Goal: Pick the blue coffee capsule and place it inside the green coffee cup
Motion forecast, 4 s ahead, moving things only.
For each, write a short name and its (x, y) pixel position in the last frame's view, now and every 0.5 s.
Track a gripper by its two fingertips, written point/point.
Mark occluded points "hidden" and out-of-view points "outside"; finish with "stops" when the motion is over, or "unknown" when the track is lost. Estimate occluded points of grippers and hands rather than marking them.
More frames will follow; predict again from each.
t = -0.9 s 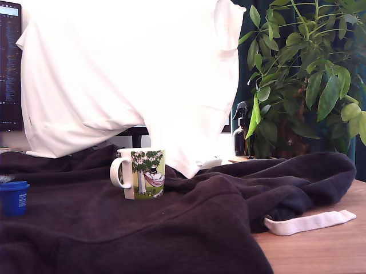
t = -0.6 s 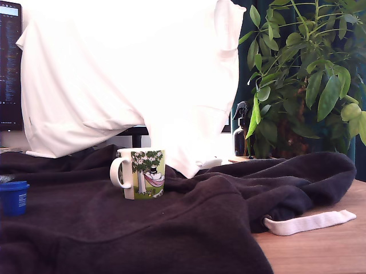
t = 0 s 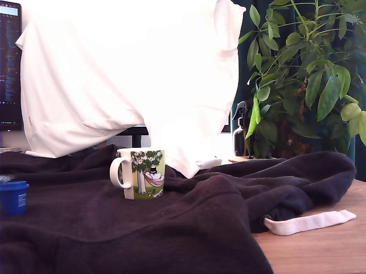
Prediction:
blue coffee capsule: (14, 198) (14, 198) (14, 198) (14, 198) (14, 198) (58, 145) (119, 115) (125, 136) hidden
gripper: outside outside outside/(20, 148) outside/(32, 200) (9, 204)/(37, 202) (54, 146)/(65, 143) (132, 119)/(142, 116) (134, 127)/(148, 124) (120, 130)/(148, 125)

